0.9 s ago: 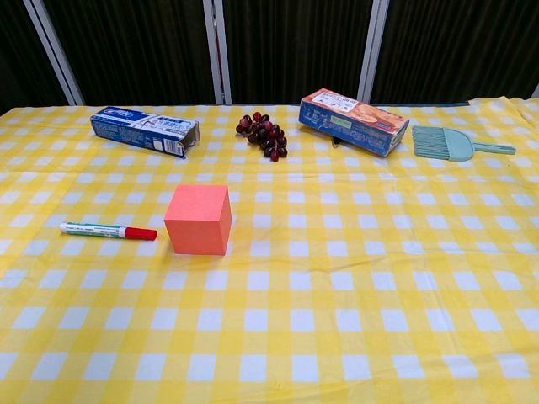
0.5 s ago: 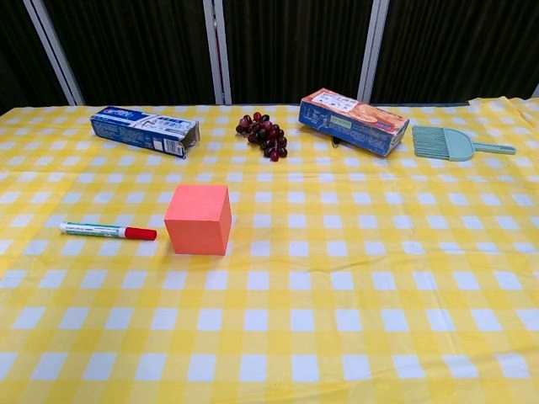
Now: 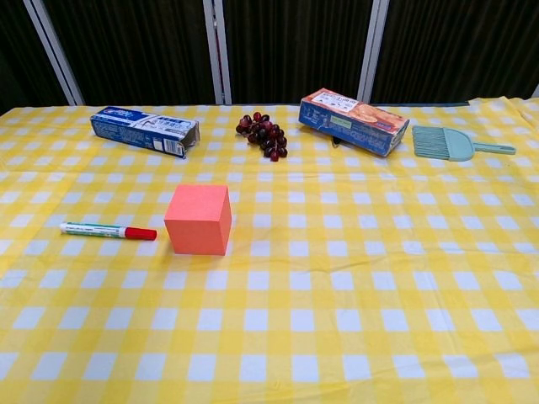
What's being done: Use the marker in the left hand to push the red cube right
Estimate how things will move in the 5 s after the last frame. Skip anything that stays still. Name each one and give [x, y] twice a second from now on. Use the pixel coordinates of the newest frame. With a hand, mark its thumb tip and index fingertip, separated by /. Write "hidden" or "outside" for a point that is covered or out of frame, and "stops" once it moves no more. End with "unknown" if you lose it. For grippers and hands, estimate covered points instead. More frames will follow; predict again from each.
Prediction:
white marker with red cap: [109, 231] [109, 231] [109, 231] [108, 232] [108, 231] [112, 224] [146, 228] [172, 225] [195, 222] [208, 220] [234, 220]
red cube: [199, 219] [199, 219] [199, 219] [199, 219] [199, 219] [199, 219] [222, 217] [243, 214] [268, 213] [280, 213] [309, 214]
left robot hand: outside [29, 235]/[41, 204] [80, 229]/[89, 207] [91, 239]/[99, 220] [94, 238]/[99, 222] [97, 231]/[101, 215] [131, 234]/[135, 220] [157, 231]/[160, 216] [181, 228]/[183, 215] [193, 226]/[195, 212] [218, 226]/[220, 211]

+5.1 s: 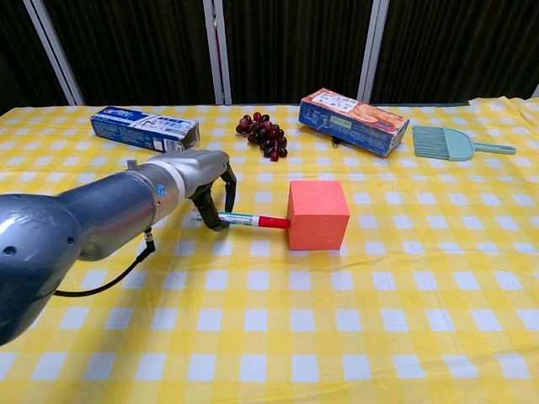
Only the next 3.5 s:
white marker with red cap: [242, 220] [270, 215] [295, 215] [307, 215] [328, 221] [318, 222] [241, 205] [151, 213]
red cube: [318, 215] [346, 214] [371, 215] [385, 215] [405, 219] stops
left robot hand: [226, 226]/[228, 210] [254, 221]/[257, 207] [279, 222]/[280, 207] [291, 221]/[293, 206] [310, 227]/[312, 211] [300, 229]/[302, 213] [225, 212]/[228, 197] [134, 220]/[138, 204]

